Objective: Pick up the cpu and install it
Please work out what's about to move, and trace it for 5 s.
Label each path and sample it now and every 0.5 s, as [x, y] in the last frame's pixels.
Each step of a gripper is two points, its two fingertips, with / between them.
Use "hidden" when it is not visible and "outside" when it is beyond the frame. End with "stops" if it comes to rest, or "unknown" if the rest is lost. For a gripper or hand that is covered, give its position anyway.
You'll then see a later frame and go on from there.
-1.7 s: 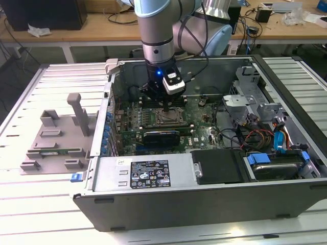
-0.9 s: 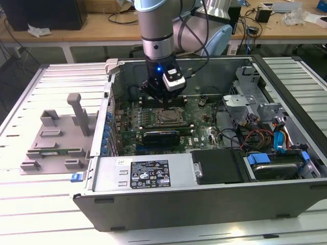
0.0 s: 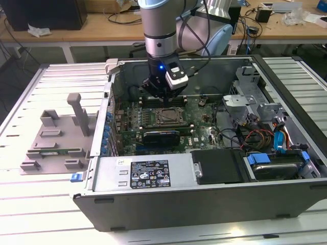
gripper: [167, 107]/[167, 107] [167, 107]/[167, 107] [167, 108]/[167, 108] [167, 112]/[166, 112] [167, 113]/[167, 113] [169, 113]/[169, 113] [170, 112]/[169, 112] [170, 110]/[170, 110] stops

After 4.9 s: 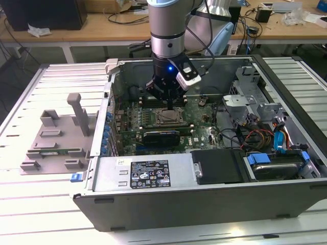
gripper: [170, 108]/[170, 108] [170, 108]/[170, 108] [170, 111]/[170, 111] [171, 114]/[170, 114] [171, 116]/[171, 116] [171, 118]/[170, 118] [169, 118]/[168, 118] [167, 119]/[167, 119] [164, 120]/[164, 120] [163, 121]/[163, 121] [161, 122]/[161, 122]

